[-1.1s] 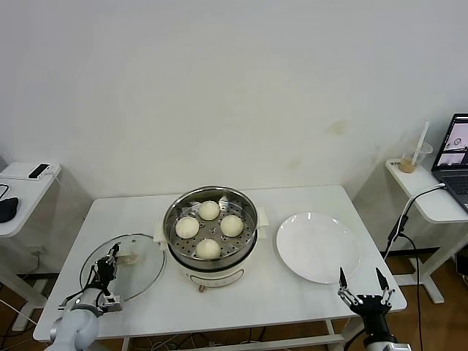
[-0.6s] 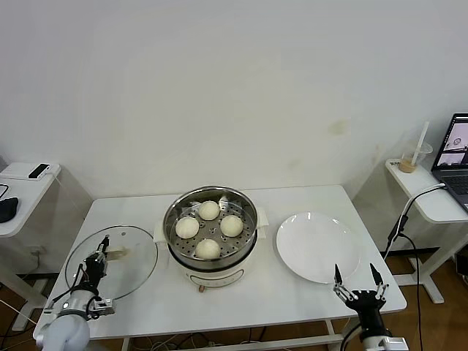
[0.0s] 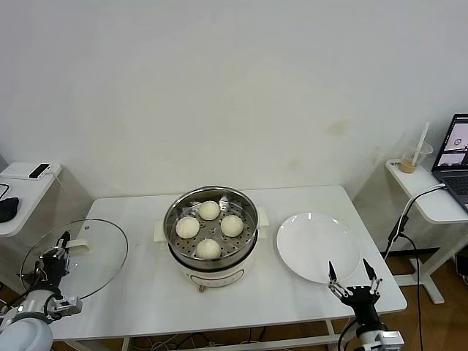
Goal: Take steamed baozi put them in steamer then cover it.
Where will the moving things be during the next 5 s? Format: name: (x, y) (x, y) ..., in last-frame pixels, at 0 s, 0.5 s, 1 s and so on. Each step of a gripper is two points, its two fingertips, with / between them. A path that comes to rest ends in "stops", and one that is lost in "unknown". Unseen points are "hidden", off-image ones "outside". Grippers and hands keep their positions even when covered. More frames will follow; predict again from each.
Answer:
glass lid with white handle: (75, 260) (95, 239) (146, 226) (182, 217) (202, 217) (210, 224) stops
robot's left gripper: (67, 231)/(68, 233) (85, 209)/(86, 212) (135, 196)/(136, 199) (177, 187)/(178, 189) (199, 186)/(199, 189) (204, 192)/(204, 194) (205, 193)/(205, 195) (201, 188)/(204, 199) (198, 189)/(206, 211) (170, 202)/(190, 222) (101, 252)/(137, 256)
robot's right gripper: (363, 260)/(331, 261) (354, 262)/(323, 265) (338, 265)/(308, 271) (329, 268)/(301, 276) (328, 270)/(299, 278) (327, 271)/(298, 279) stops

